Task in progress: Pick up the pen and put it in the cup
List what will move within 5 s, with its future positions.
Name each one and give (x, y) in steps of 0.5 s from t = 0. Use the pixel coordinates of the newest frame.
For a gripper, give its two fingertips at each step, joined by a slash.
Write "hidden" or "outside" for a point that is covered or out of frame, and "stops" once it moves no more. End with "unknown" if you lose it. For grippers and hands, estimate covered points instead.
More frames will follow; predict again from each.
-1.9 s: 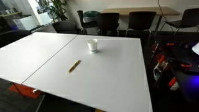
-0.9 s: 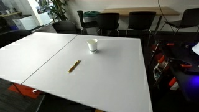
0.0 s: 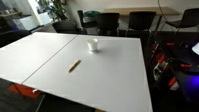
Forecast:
gripper: outside (128, 3)/(125, 8) (119, 16)/(111, 20) (118, 16)/(110, 19) (109, 26)/(97, 26) (97, 36)/(82, 36) (91, 44)/(76, 45) (87, 47)/(71, 48) (84, 51)/(68, 50) (82, 55)/(68, 54) (82, 52)/(69, 50)

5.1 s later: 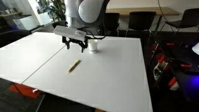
yellow pen: (74, 66) (74, 66) (74, 66) (74, 66) (74, 66) (74, 66) (74, 66) (74, 66) (71, 65) (69, 61) (72, 52)
gripper: (82, 52)/(69, 49) (81, 56)/(69, 53) (81, 61)/(69, 57) (81, 64)/(70, 60) (81, 64)/(70, 61) (82, 64)/(71, 61) (81, 65)/(73, 62) (77, 64)/(75, 63) (74, 64)/(73, 63) (71, 59)/(70, 58) (72, 50)/(71, 49)

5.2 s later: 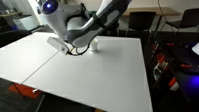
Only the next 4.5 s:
yellow pen: (73, 48) (80, 42) (87, 37) (91, 36) (94, 35) (95, 36) (93, 40) (93, 43) (92, 44) (92, 44)
gripper: (75, 46)/(74, 46) (83, 40)/(82, 39) (89, 34)/(88, 33) (96, 30)/(95, 30) (99, 30)/(97, 30) (98, 30)/(97, 30) (96, 34)/(95, 33) (96, 36)/(92, 34) (96, 35)/(87, 31) (95, 32)/(87, 27)

